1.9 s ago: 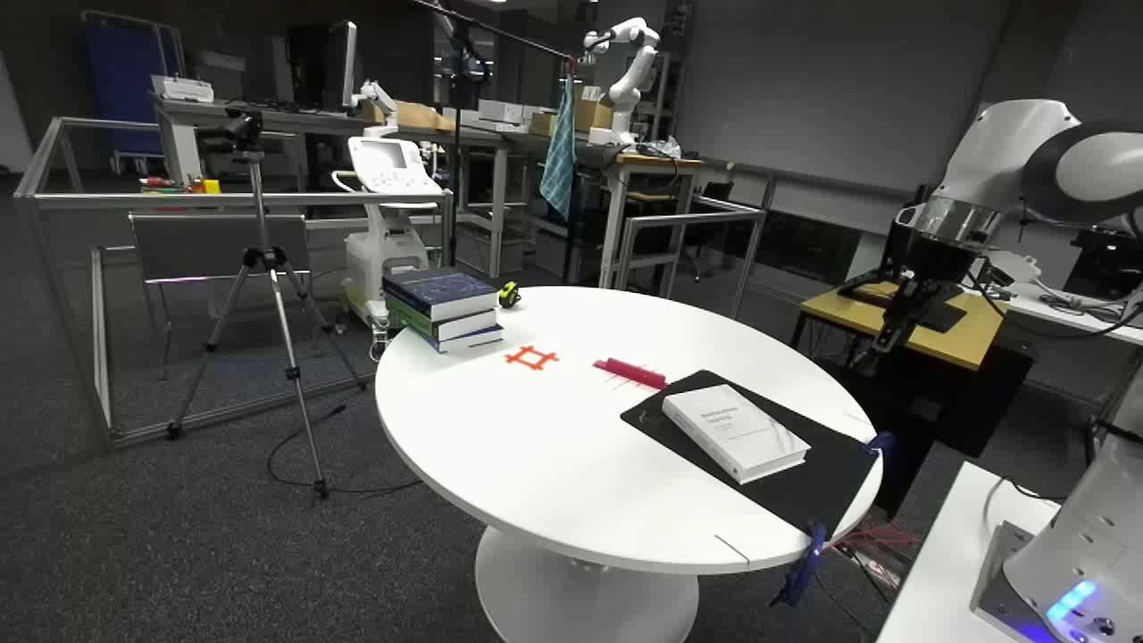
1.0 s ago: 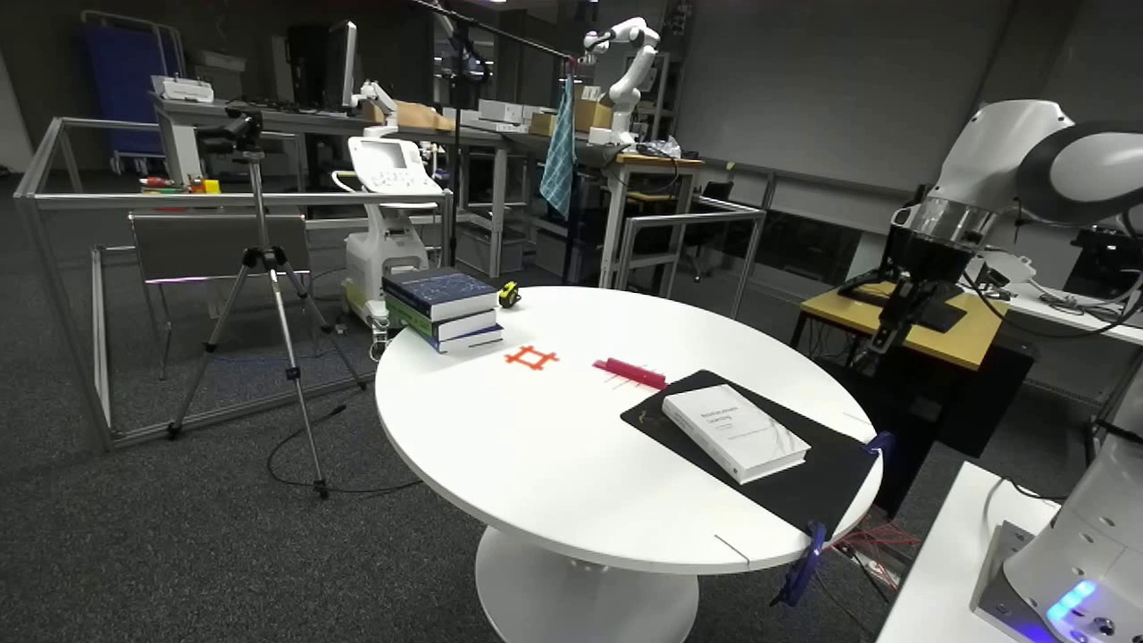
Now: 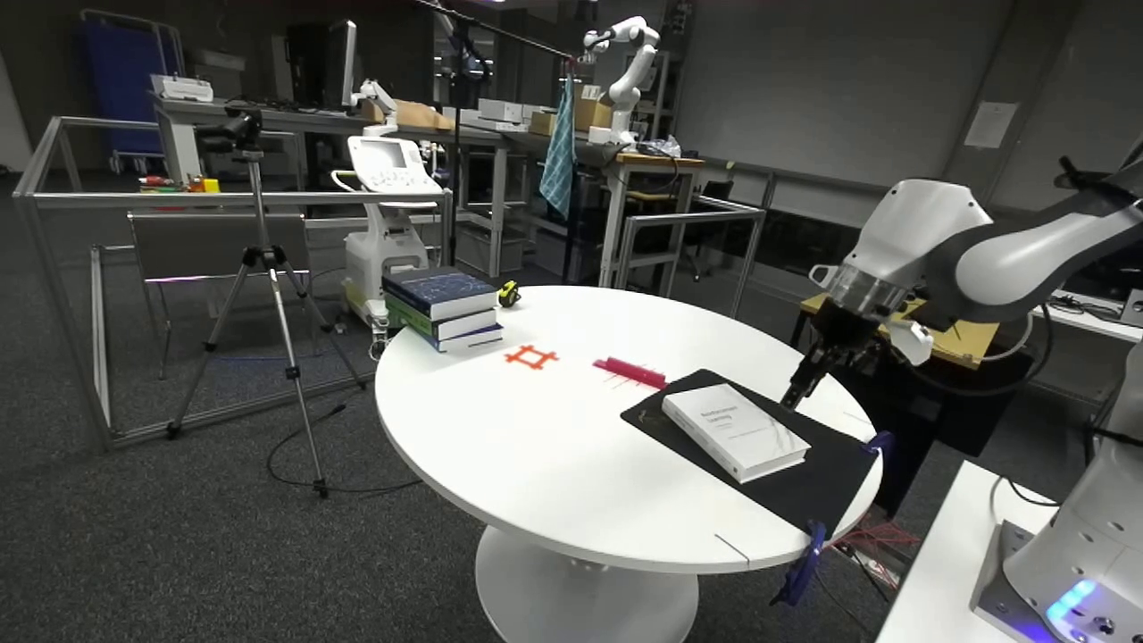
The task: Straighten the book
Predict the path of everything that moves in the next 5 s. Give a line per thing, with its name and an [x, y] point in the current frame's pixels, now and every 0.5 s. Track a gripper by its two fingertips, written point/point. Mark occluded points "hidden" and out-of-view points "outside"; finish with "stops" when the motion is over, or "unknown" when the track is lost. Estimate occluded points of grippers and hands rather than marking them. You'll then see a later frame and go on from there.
gripper: [800, 394]/[785, 407] [775, 417]/[758, 432] [771, 420]/[754, 435] [771, 420]/[754, 435] [771, 420]/[754, 435] [771, 420]/[754, 435] [771, 429]/[758, 445] [750, 443]/[737, 458] [720, 452]/[705, 471] [704, 453]/[687, 469] [704, 448]/[685, 463]

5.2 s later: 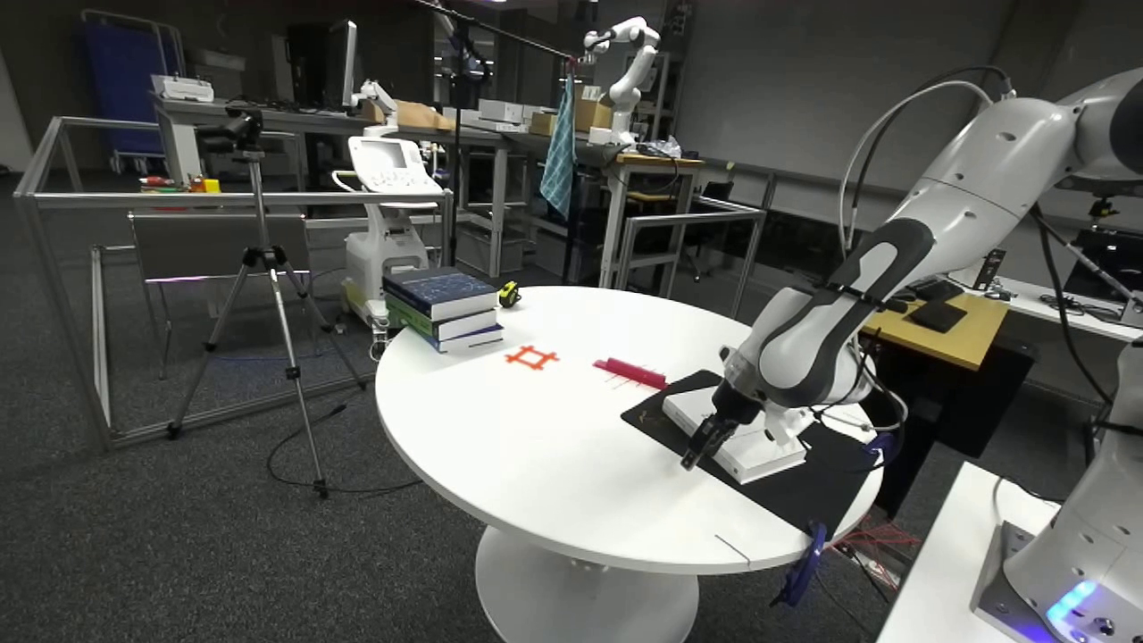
gripper: [707, 452]/[685, 466] [710, 460]/[685, 471] [715, 464]/[687, 474] [724, 454]/[695, 464] [736, 448]/[708, 461] [732, 445]/[706, 461] [720, 441]/[694, 458] [702, 430]/[676, 444] [692, 423]/[666, 439] [684, 416]/[659, 432] [681, 417]/[656, 434]

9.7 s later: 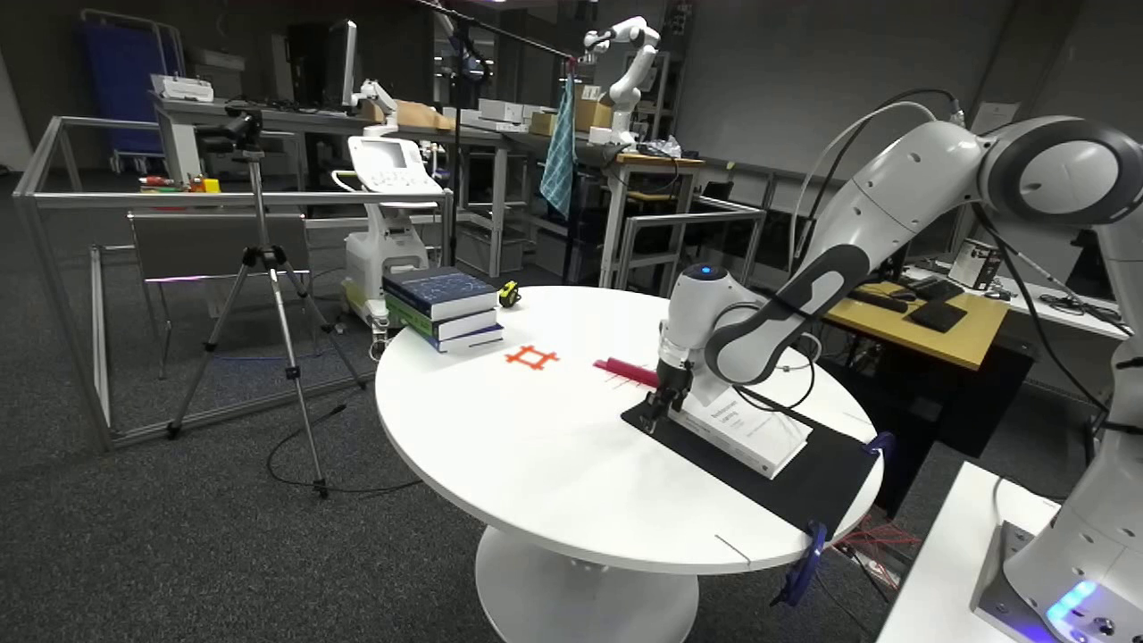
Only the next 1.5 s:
gripper: [673, 410]/[649, 429] [669, 410]/[645, 430] [677, 392]/[650, 410] [707, 365]/[680, 383]

